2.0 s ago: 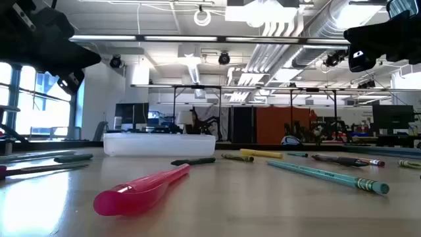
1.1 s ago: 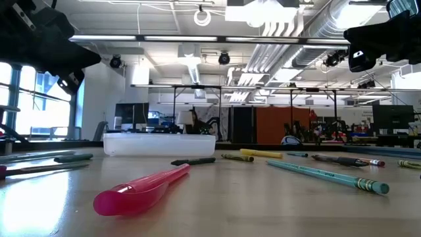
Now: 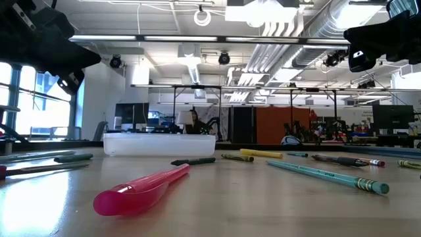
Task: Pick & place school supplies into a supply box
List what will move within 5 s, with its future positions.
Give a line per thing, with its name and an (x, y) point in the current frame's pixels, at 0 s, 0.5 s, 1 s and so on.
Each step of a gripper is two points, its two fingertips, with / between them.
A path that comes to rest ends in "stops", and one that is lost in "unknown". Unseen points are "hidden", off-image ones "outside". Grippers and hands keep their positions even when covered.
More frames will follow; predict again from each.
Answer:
robot's left gripper: (99, 61)/(97, 58) (99, 61)/(97, 58) (99, 61)/(97, 58) (99, 61)/(97, 58) (99, 61)/(97, 58) (100, 62)/(98, 59) (99, 62)/(98, 59) (102, 76)/(102, 73) (102, 78)/(103, 71) (103, 76)/(104, 68) (105, 70)/(106, 64)
robot's right gripper: (346, 33)/(346, 33) (346, 33)/(346, 33) (346, 33)/(346, 33) (346, 33)/(346, 33) (346, 33)/(346, 33) (346, 33)/(346, 33) (346, 33)/(346, 33) (346, 33)/(346, 33) (345, 22)/(345, 22) (328, 38)/(328, 38) (325, 45)/(325, 45)

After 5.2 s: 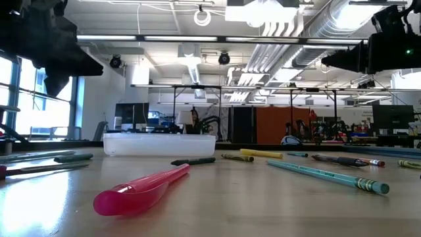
teal crayon: (297, 155) (297, 155) (297, 155) (297, 155) (297, 155) (298, 154) (294, 150) (250, 107) (196, 109) (179, 134) hidden
robot's left gripper: (102, 72)/(102, 67) (106, 84)/(107, 80) (119, 88)/(120, 85) (121, 83)/(123, 79) stops
robot's right gripper: (322, 61)/(322, 61) (313, 90)/(313, 90) (303, 87)/(303, 89) (288, 101)/(292, 102) (285, 139)/(290, 139) (290, 156)/(295, 154) (293, 159)/(294, 159) (238, 101)/(238, 101) (180, 101)/(180, 102) (169, 138)/(170, 137) (168, 140)/(170, 139)

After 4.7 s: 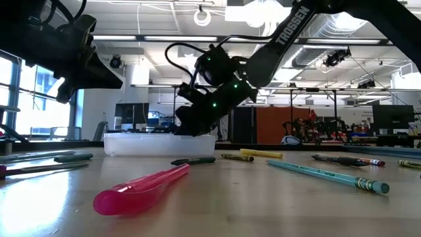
dark green crayon: (194, 161) (194, 161) (194, 161) (194, 161) (194, 161) (191, 161) (183, 145) (175, 130) (170, 134) (164, 153) (164, 153)
robot's left gripper: (121, 84)/(122, 81) (121, 84)/(122, 81) (121, 84)/(122, 81) (121, 84)/(123, 80) (121, 84)/(122, 81) (121, 84)/(122, 81) (120, 86)/(121, 83) (123, 78)/(125, 74) (133, 30)/(134, 27) (94, 92)/(98, 84) (71, 154)/(80, 154)
robot's right gripper: (171, 142)/(171, 141) (162, 120)/(164, 119) (178, 83)/(172, 85) (202, 134)/(193, 133) (190, 166)/(182, 163) (184, 163)/(184, 163) (156, 80)/(156, 80) (170, 127)/(170, 127) (171, 132)/(172, 131) stops

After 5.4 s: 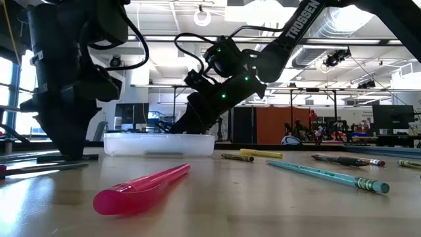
green crayon: (68, 158) (86, 141) (104, 125) (131, 118) (142, 134) hidden hidden hidden hidden hidden hidden
yellow marker: (262, 153) (262, 153) (262, 153) (262, 153) (262, 153) (262, 153) (262, 153) (262, 153) (262, 153) (262, 153) (259, 142)
robot's left gripper: (67, 157)/(75, 158) (73, 157)/(74, 157) (102, 137)/(103, 137) (146, 105)/(148, 105) (142, 139)/(144, 140) (140, 144)/(143, 147) (156, 99)/(157, 101) (133, 48)/(136, 50) (96, 68)/(100, 69) (101, 80)/(105, 80) (98, 83)/(103, 83)
robot's right gripper: (170, 131)/(171, 131) (150, 97)/(151, 99) (176, 51)/(176, 53) (218, 2)/(217, 5) (241, 59)/(240, 61) (251, 103)/(253, 104) (246, 128)/(249, 129) (248, 136)/(251, 136) (248, 136)/(252, 135) (249, 157)/(255, 155) (253, 165)/(255, 164)

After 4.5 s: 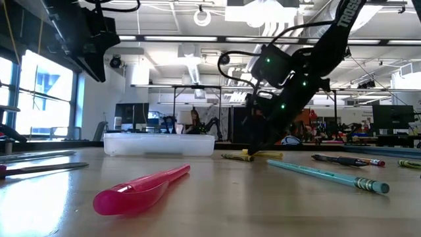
yellow marker: (262, 153) (259, 142) (255, 131) (204, 106) (172, 127) hidden hidden hidden hidden hidden hidden
robot's left gripper: (101, 80)/(105, 80) (98, 83)/(103, 83) (98, 83)/(103, 83) (99, 83)/(103, 84) (96, 84)/(100, 85) (96, 84)/(100, 85) (97, 84)/(101, 84) (95, 84)/(99, 85) (91, 90)/(95, 91) (96, 93)/(100, 93) (113, 88)/(117, 87)
robot's right gripper: (249, 157)/(255, 155) (253, 165)/(255, 164) (239, 143)/(240, 143) (185, 94)/(186, 95) (144, 123)/(146, 123) (146, 142)/(148, 141) (128, 121)/(132, 121) (156, 96)/(159, 98) (251, 97)/(252, 97) (305, 112)/(308, 112) (322, 138)/(326, 137)

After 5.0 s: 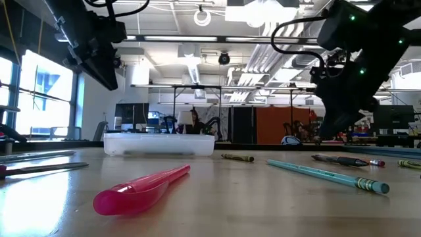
orange pencil: (355, 160) (355, 160) (355, 160) (355, 160) (360, 159) (365, 158) (364, 159) (357, 159) (335, 149) (266, 119) (191, 112)
robot's right gripper: (322, 138)/(326, 137) (317, 134)/(325, 132) (322, 144)/(331, 143) (327, 153)/(335, 153) (331, 160)/(339, 160) (326, 158)/(329, 158) (318, 157)/(319, 157) (306, 162)/(308, 161) (298, 158)/(298, 158) (225, 91)/(225, 91) (146, 106)/(146, 106)

